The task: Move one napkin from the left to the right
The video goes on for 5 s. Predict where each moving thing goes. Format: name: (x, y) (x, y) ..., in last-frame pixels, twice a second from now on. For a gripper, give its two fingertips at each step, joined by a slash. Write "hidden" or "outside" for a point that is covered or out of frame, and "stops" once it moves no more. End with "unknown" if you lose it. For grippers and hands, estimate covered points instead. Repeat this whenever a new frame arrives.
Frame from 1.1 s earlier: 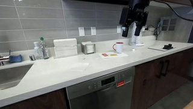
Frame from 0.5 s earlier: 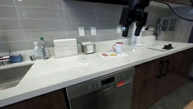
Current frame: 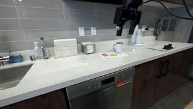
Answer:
gripper: (130, 35)/(119, 36) (109, 36)/(99, 39) (100, 49)/(91, 52) (98, 49)/(89, 53) (96, 49)/(87, 52) (93, 57)/(84, 59) (92, 60)/(83, 63) (92, 62)/(83, 64) (91, 63)/(83, 65) (91, 63)/(84, 66) (88, 63)/(84, 65)

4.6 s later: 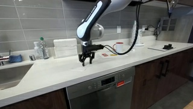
white paper napkin: (80, 67) (79, 67) (79, 66) (81, 62) (89, 56) (97, 61) (102, 63) (105, 63) (107, 64) stops
gripper: (90, 63)/(84, 66) (88, 64)/(84, 65) (84, 63)/(84, 63) (83, 55)/(83, 55) (90, 50)/(90, 50) (101, 57)/(101, 57) (111, 61)/(111, 61) (117, 61)/(114, 62) (118, 61)/(115, 62) (116, 59)/(114, 60) (119, 54)/(114, 56)

